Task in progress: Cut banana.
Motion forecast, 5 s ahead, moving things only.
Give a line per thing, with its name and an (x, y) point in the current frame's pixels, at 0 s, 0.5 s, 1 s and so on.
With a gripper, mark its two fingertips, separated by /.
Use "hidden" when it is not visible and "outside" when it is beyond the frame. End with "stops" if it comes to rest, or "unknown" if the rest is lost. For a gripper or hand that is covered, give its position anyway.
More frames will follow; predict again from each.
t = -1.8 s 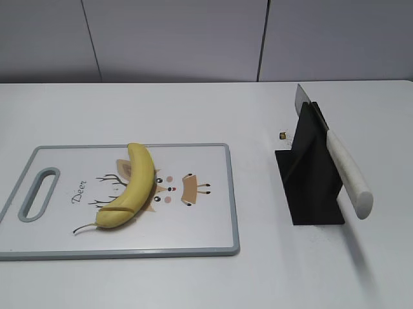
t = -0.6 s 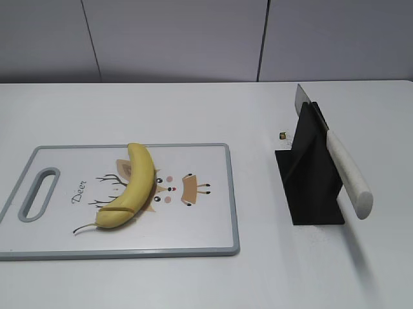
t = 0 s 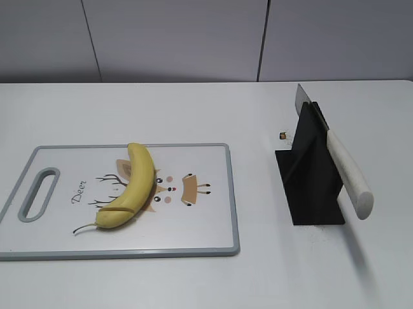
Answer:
white-handled knife: (334, 150) (334, 150) (334, 150) (334, 150) (334, 150) (335, 150) (337, 148) (342, 137) (347, 126) (360, 99) (374, 50)
robot's right gripper: outside outside outside outside (356, 169)/(403, 167) (324, 190)/(366, 190) (329, 201)/(348, 201) (334, 191)/(347, 192) (356, 164)/(370, 165) (383, 123)/(397, 123) (410, 77)/outside

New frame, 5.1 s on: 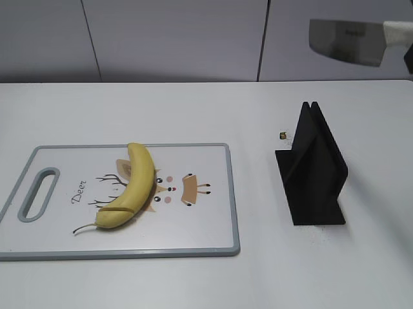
white-handled knife: (376, 42) (363, 29) (351, 17) (289, 40) (222, 80) (189, 97) (164, 105) (139, 114) (152, 134) (160, 160) (160, 173)
robot's left gripper: outside outside outside outside (17, 40)/(20, 80) (38, 78)/(29, 121) (61, 113)/(52, 147) (54, 135)/(54, 135) (76, 144)/(76, 144) (97, 174)/(97, 174) (94, 183)/(94, 183)
robot's right gripper: outside outside (410, 30)/outside (330, 57)/(336, 52) (280, 86)/(281, 78) (225, 120)/(224, 112) (211, 117)/(211, 108) (200, 119)/(199, 110) (225, 155)/(225, 147) (232, 176)/(232, 168) (229, 190)/(230, 182)

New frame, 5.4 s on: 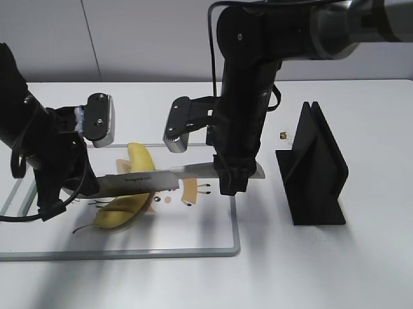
white-handled knife: (160, 179) (159, 183) (158, 176) (156, 172) (155, 180) (154, 187) (156, 192) (158, 196) (158, 196) (157, 186) (157, 174)
robot's left gripper: (95, 193)/(95, 193) (95, 192)/(95, 192) (95, 192)/(95, 192) (89, 187)/(89, 187) (87, 192)/(87, 192) (88, 197)/(88, 197) (89, 197)/(89, 197) (94, 208)/(94, 208) (95, 204)/(95, 204) (92, 191)/(92, 191) (91, 188)/(91, 188)
robot's right gripper: (228, 192)/(229, 183) (229, 201)/(229, 192) (228, 201)/(229, 192) (224, 189)/(225, 180) (223, 194)/(223, 185) (224, 204)/(225, 195) (225, 208)/(226, 199) (227, 215)/(227, 206) (228, 216)/(228, 207) (227, 206)/(227, 197) (228, 200)/(228, 191)

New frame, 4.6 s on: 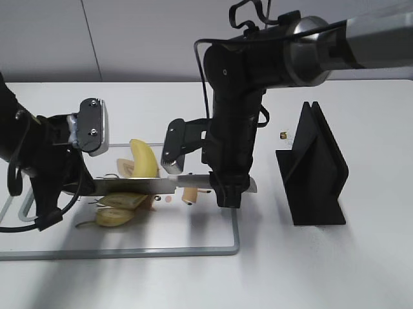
white-handled knife: (157, 185) (157, 173) (160, 161) (177, 155) (188, 137) (193, 111) (245, 101) (297, 90) (317, 96) (328, 105) (340, 115)
robot's left gripper: (92, 190)/(92, 190) (91, 186)/(91, 186) (86, 163)/(86, 163) (80, 148)/(80, 174) (24, 98)/(40, 137) outside outside outside stops
robot's right gripper: (227, 205)/(228, 196) (228, 197)/(228, 188) (228, 170)/(228, 161) (234, 163)/(234, 154) (241, 142)/(241, 133) (247, 122)/(250, 112) (250, 107)/(259, 100) (308, 117)/(321, 113) (360, 131)/(376, 129) (361, 151)/(376, 151) (344, 155)/(357, 154)

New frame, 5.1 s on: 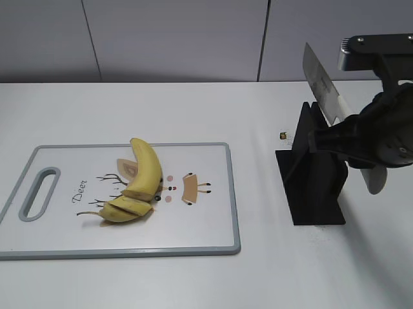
white-handled knife: (343, 117) (340, 136) (337, 150) (336, 153) stops
robot's right gripper: (344, 153)/(358, 153) (341, 169)/(355, 168) (334, 187)/(351, 185) (311, 137)/(365, 134) (367, 154)/outside (198, 69)/outside outside stops

